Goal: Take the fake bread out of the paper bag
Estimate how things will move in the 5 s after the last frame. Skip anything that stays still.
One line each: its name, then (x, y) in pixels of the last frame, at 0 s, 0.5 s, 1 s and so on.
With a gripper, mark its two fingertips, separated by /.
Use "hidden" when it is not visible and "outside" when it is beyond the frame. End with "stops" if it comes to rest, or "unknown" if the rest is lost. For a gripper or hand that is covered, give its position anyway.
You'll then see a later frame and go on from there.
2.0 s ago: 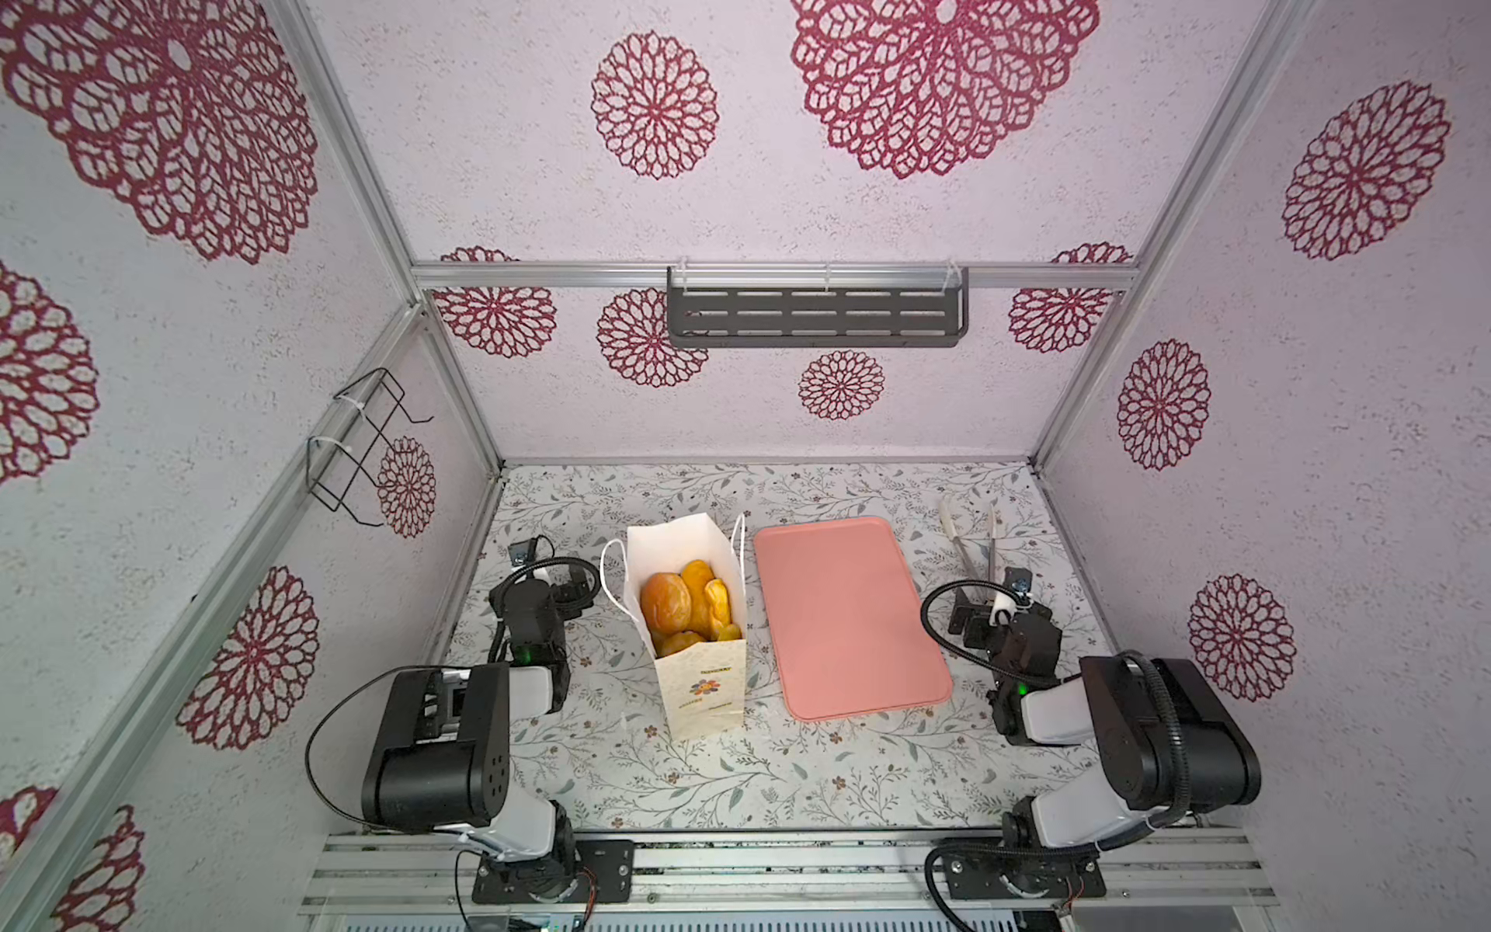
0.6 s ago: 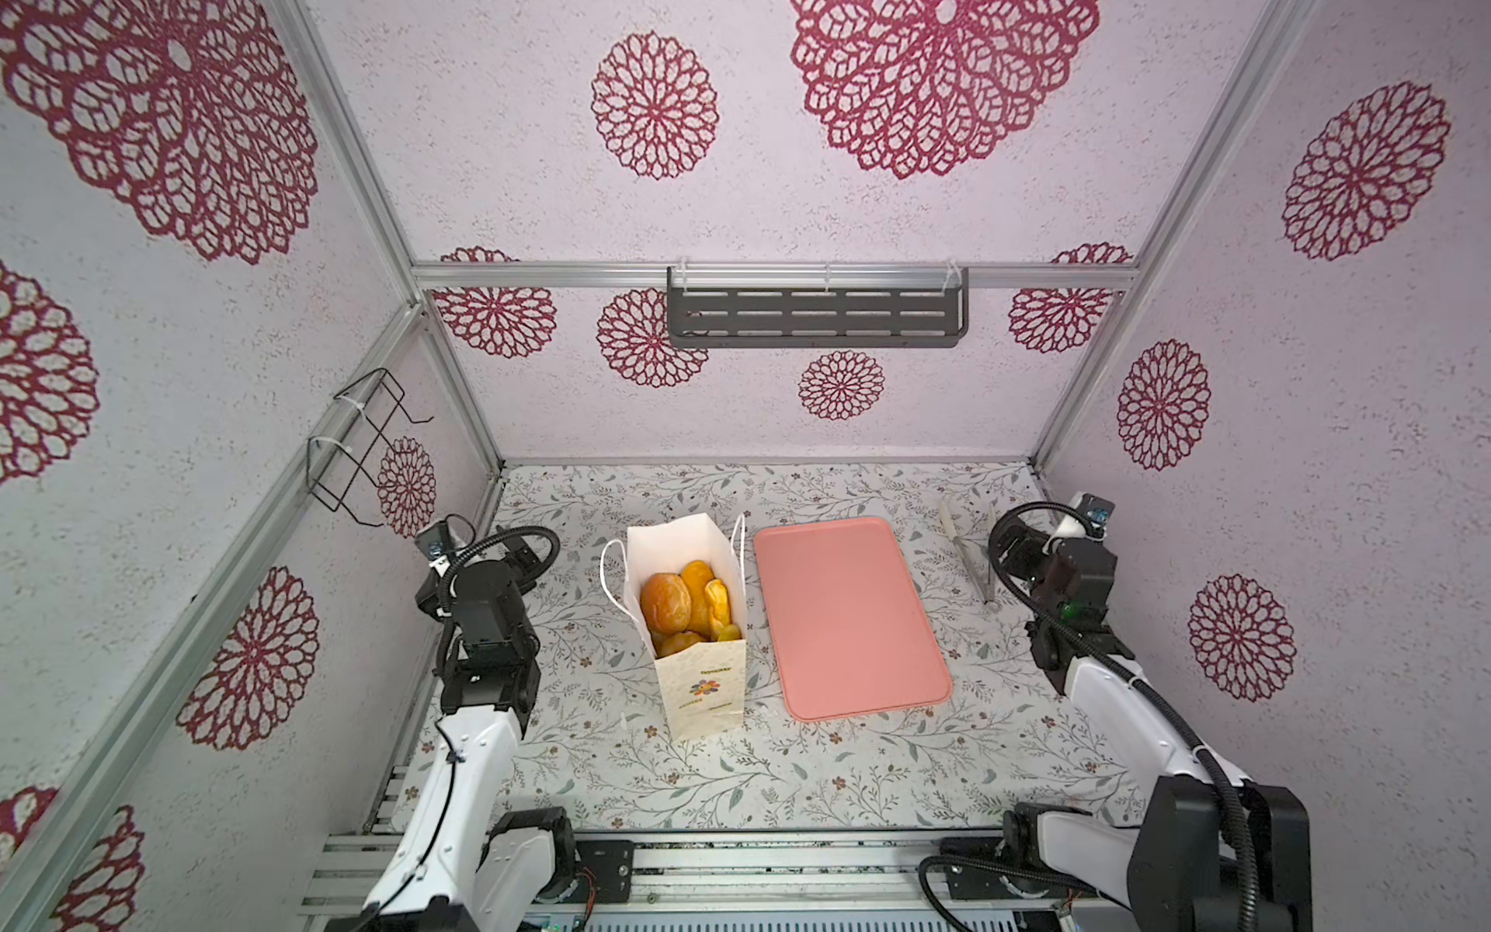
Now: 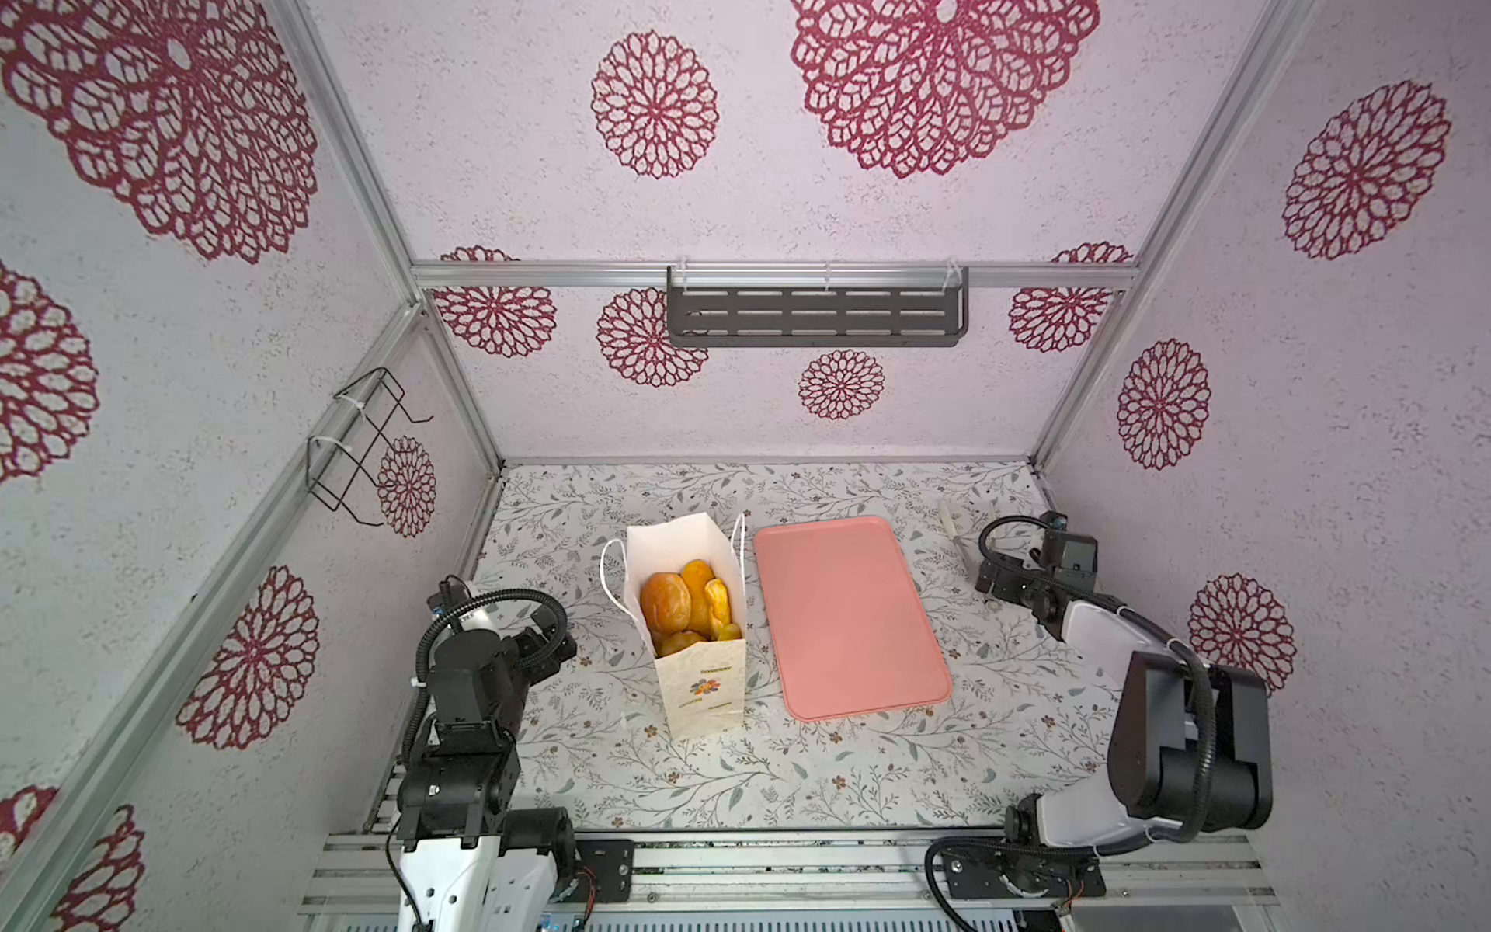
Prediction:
white-tipped metal tongs: (974, 555) (974, 555) (974, 555) (979, 553) (986, 549) (1005, 515) (980, 547) (968, 572) (963, 577) (959, 586) (955, 598)
robot's left gripper: (493, 635)/(552, 605) (507, 642)/(566, 614) (510, 643)/(569, 615) (511, 643)/(569, 615) (514, 642)/(572, 615) (533, 634)/(588, 609) (539, 648)/(592, 627) (565, 658)/(618, 632) (598, 641)/(664, 624) (607, 624)/(653, 607) (623, 612)/(651, 601)
robot's right gripper: (984, 566)/(1040, 583) (966, 566)/(1014, 568) (961, 572)/(1001, 571) (965, 576)/(994, 574) (980, 578)/(994, 578) (1000, 532)/(1019, 538) (982, 571)/(1002, 580) (973, 593)/(993, 603) (970, 598)/(990, 609) (964, 614)/(984, 624) (962, 619)/(982, 629)

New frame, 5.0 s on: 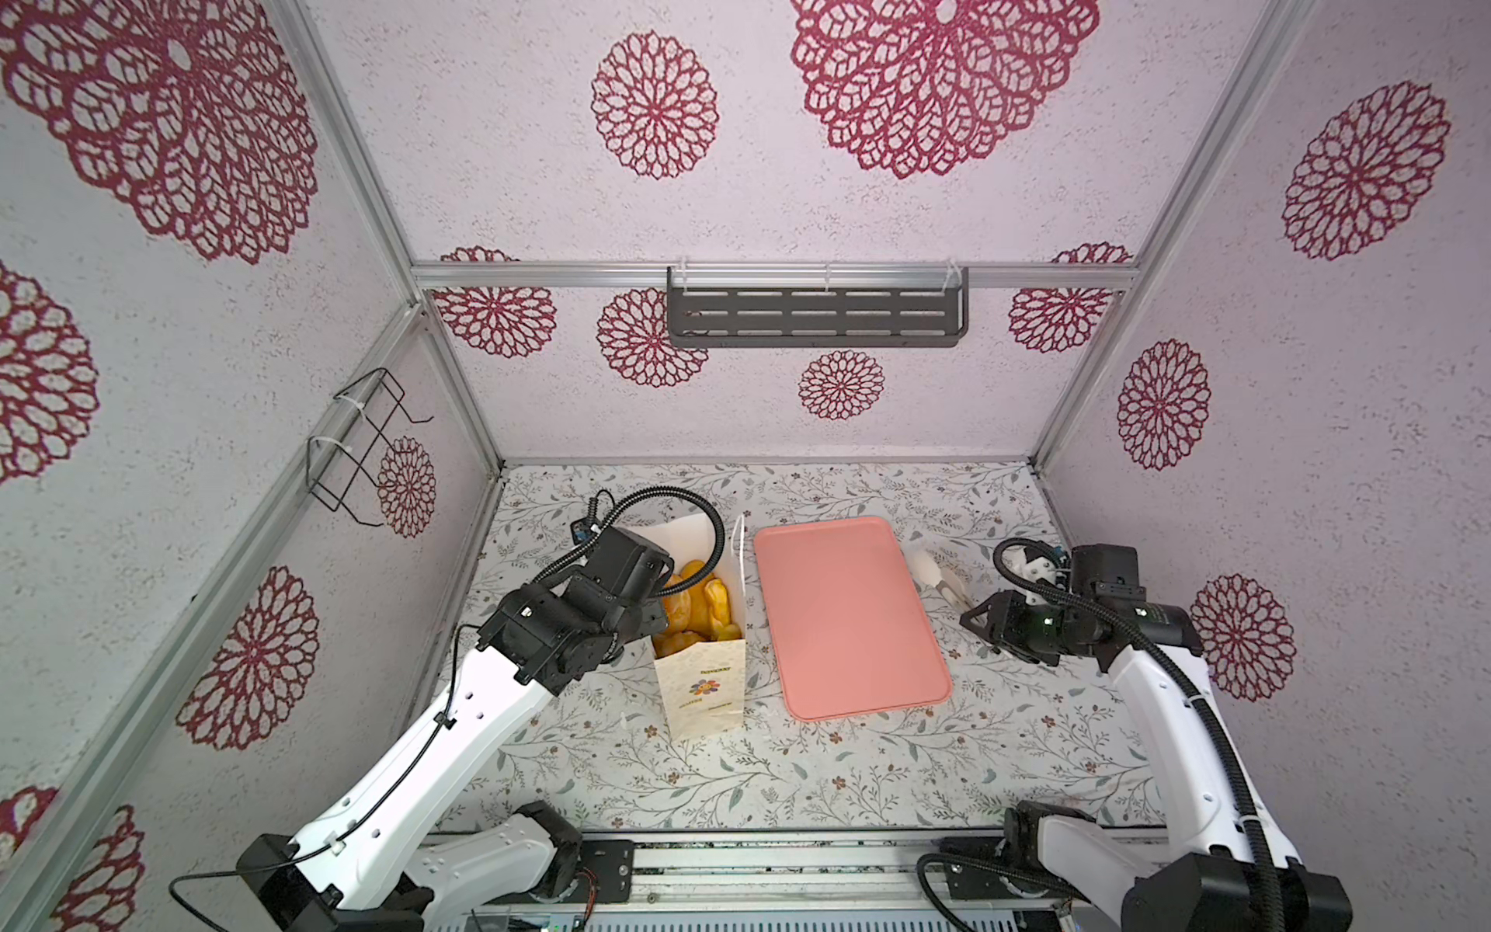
white paper bag: (690, 627) (683, 619) (662, 594) (617, 541) (607, 533) (635, 584) (620, 581) stops
white-tipped metal tongs: (955, 599) (953, 599) (944, 599) (925, 629) (920, 654) (907, 651) (847, 647) (773, 645) (702, 642) (680, 628) (674, 620)
round orange-brown bun: (666, 603) (663, 598) (645, 569) (606, 510) (622, 519) (648, 562) hidden hidden hidden hidden hidden
small pale yellow bun: (697, 580) (693, 576) (678, 552) (638, 508) (636, 510) hidden hidden hidden hidden hidden hidden
robot's left gripper: (623, 611)/(650, 600) (624, 595)/(624, 595) (589, 554)/(589, 554) (563, 484)/(563, 484) (609, 506)/(609, 506) (628, 548)/(628, 548) (651, 587)/(651, 587) stops
robot's right gripper: (962, 620)/(981, 630) (962, 621)/(982, 631) (955, 624)/(973, 634) (937, 654)/(953, 663) (931, 689)/(946, 699) (925, 679)/(940, 689) (858, 693)/(871, 697) (753, 708)/(769, 710) (704, 667)/(718, 670) (691, 647)/(705, 653) (691, 637)/(701, 642)

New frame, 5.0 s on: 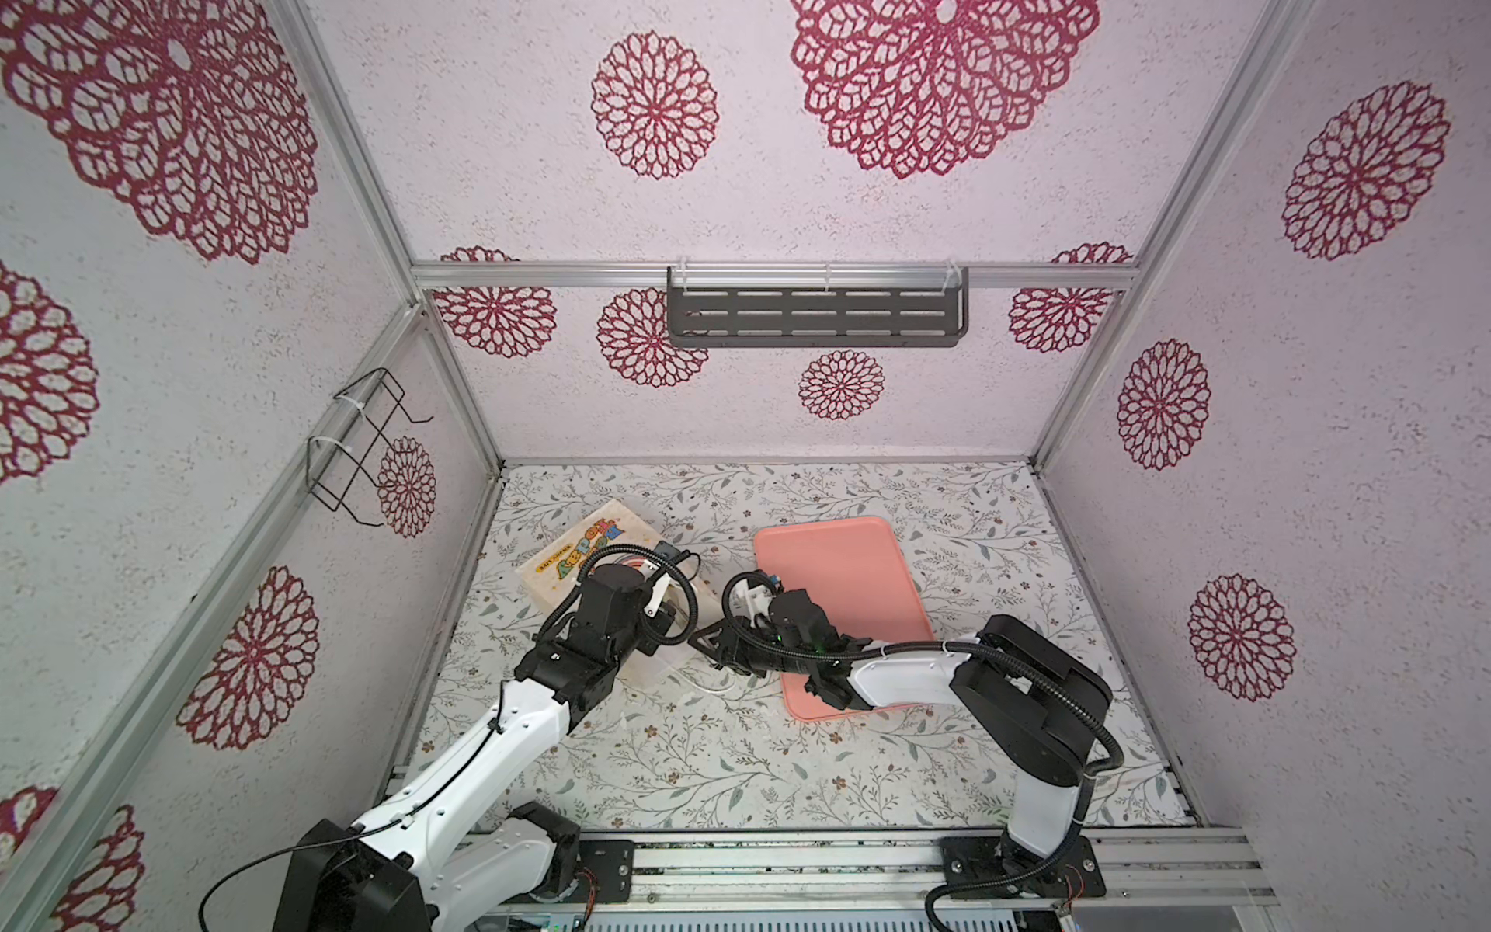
white-tipped metal tongs: (673, 620) (681, 631) (702, 659) (743, 686) (817, 688) (891, 643) (881, 628) (871, 612) (862, 599) stops
round orange-brown bun: hidden hidden (663, 607) (699, 630) (775, 627) (858, 579) (847, 569) (837, 559) stops
robot's right gripper: (691, 637)/(702, 643) (690, 642)/(699, 647) (703, 684)/(714, 687) (756, 718)/(768, 719) (844, 728)/(857, 728) (896, 673)/(911, 678) (878, 627)/(889, 636) (865, 612)/(872, 621) stops

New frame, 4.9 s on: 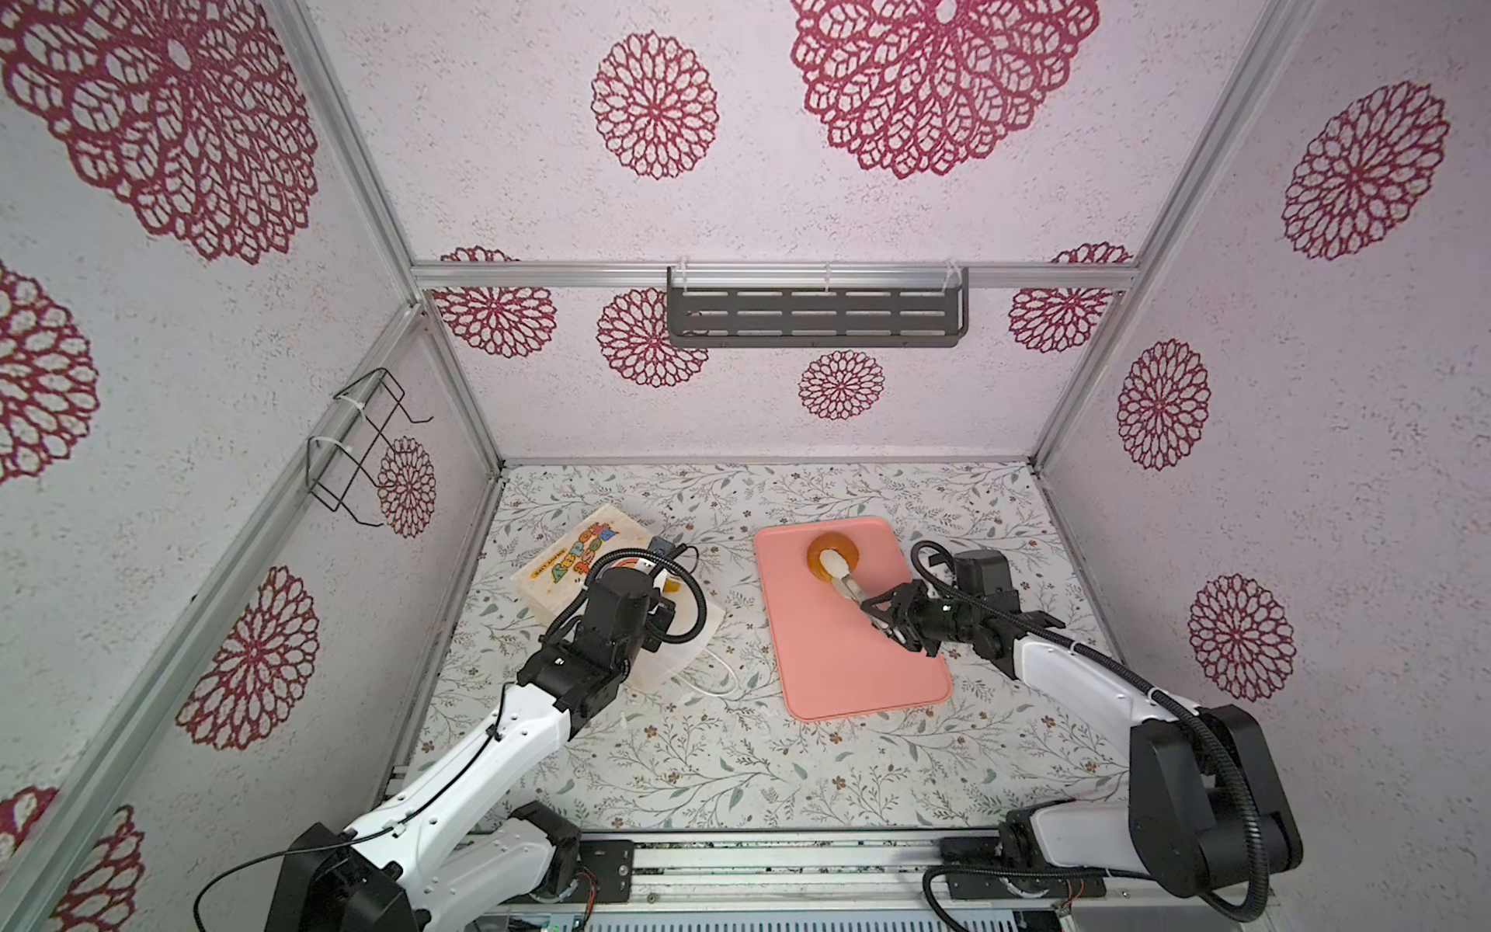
white-tipped metal tongs: (862, 596) (845, 637) (841, 645) (841, 645) (841, 645) (838, 645) (837, 643) (844, 645) (845, 647) (816, 660) (748, 668)
robot's right gripper: (863, 605)/(873, 620) (869, 612)/(884, 630) (868, 631)/(889, 648) (841, 670)/(884, 664) (838, 677)/(879, 659) (843, 691)/(881, 675) (836, 677)/(858, 667) (851, 675)/(868, 669) (852, 675)/(878, 670) (822, 686)/(843, 683) (745, 699)/(761, 696)

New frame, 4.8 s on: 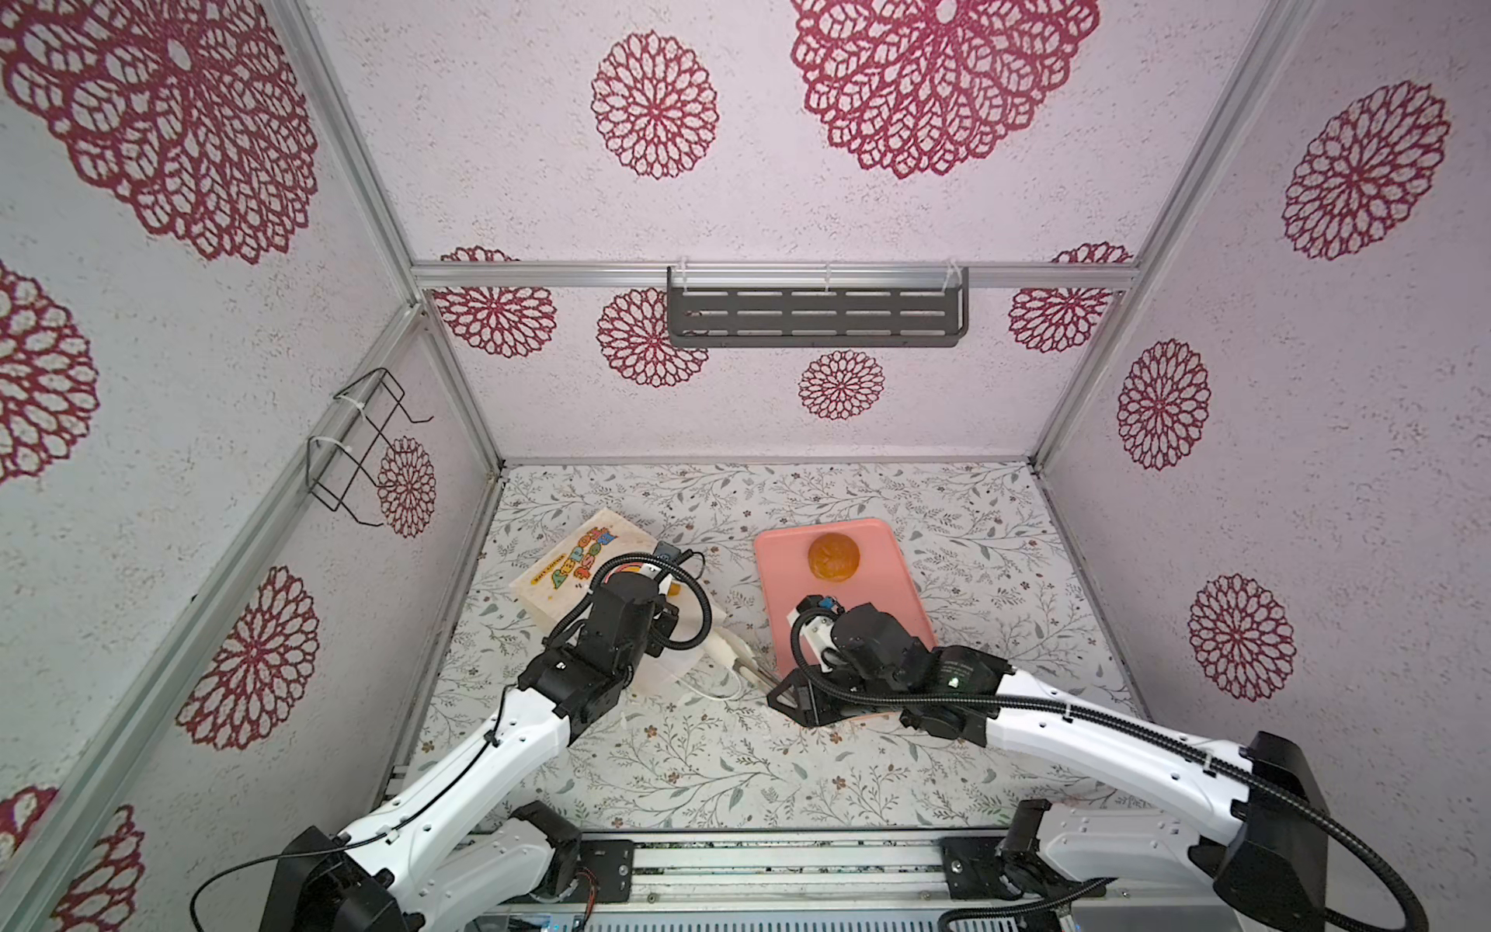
white-tipped metal tongs: (762, 676) (727, 657) (703, 642) (685, 635) (676, 646) (664, 640) (663, 640) (665, 642) (714, 658) (794, 683) (881, 655)
small pale yellow bun: hidden hidden hidden hidden hidden hidden hidden hidden hidden (736, 636) (836, 608)
robot's right gripper: (770, 700)/(787, 696) (728, 690)/(743, 689) (706, 657)/(720, 657) (693, 662)/(707, 663) (689, 678)/(703, 680) (674, 670)/(687, 673) (670, 669)/(685, 672) (675, 672)/(686, 674) (712, 689)/(723, 688) (812, 717)/(825, 714) (900, 676)/(917, 678)

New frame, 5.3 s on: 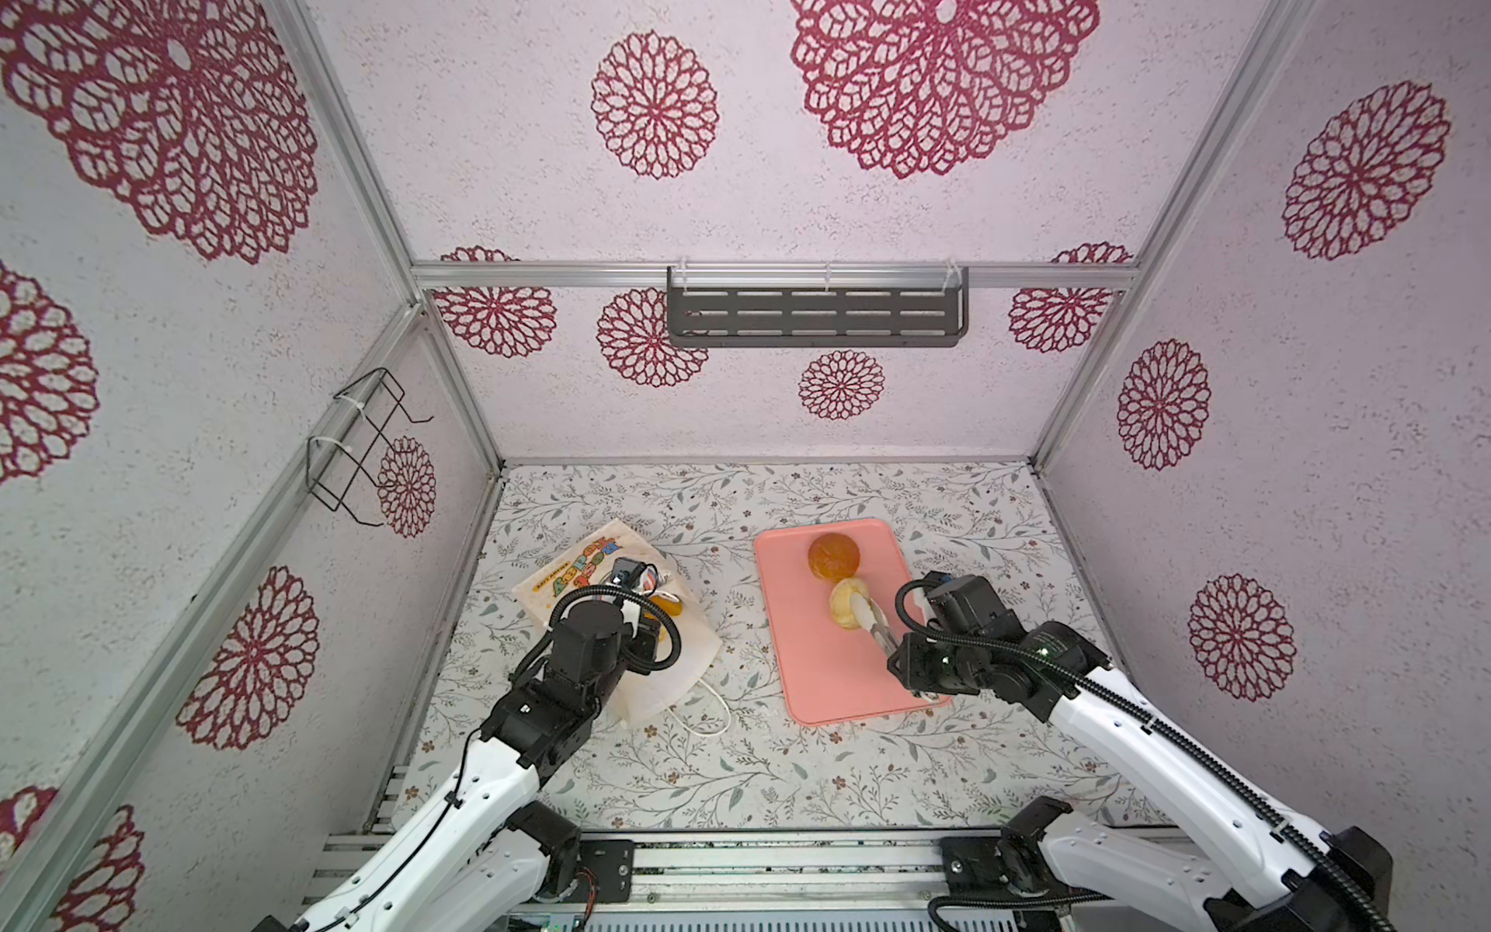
white-tipped metal tongs: (888, 641) (881, 655) (879, 691) (876, 722) (876, 722) (877, 721) (883, 715) (885, 680) (897, 673) (904, 665) (912, 656)
small pale yellow bun: (850, 603) (848, 617) (862, 622) (857, 622) (857, 622) (859, 623) (867, 624) (895, 645) stops
robot's right gripper: (890, 666)/(906, 668) (885, 674)/(906, 679) (900, 664)/(927, 671) (881, 713)/(916, 721) (863, 759)/(909, 757) (866, 761)/(903, 760) (879, 754)/(898, 753) (883, 723)/(906, 724) (899, 706)/(927, 711) (927, 704)/(955, 712) (916, 687)/(938, 692)

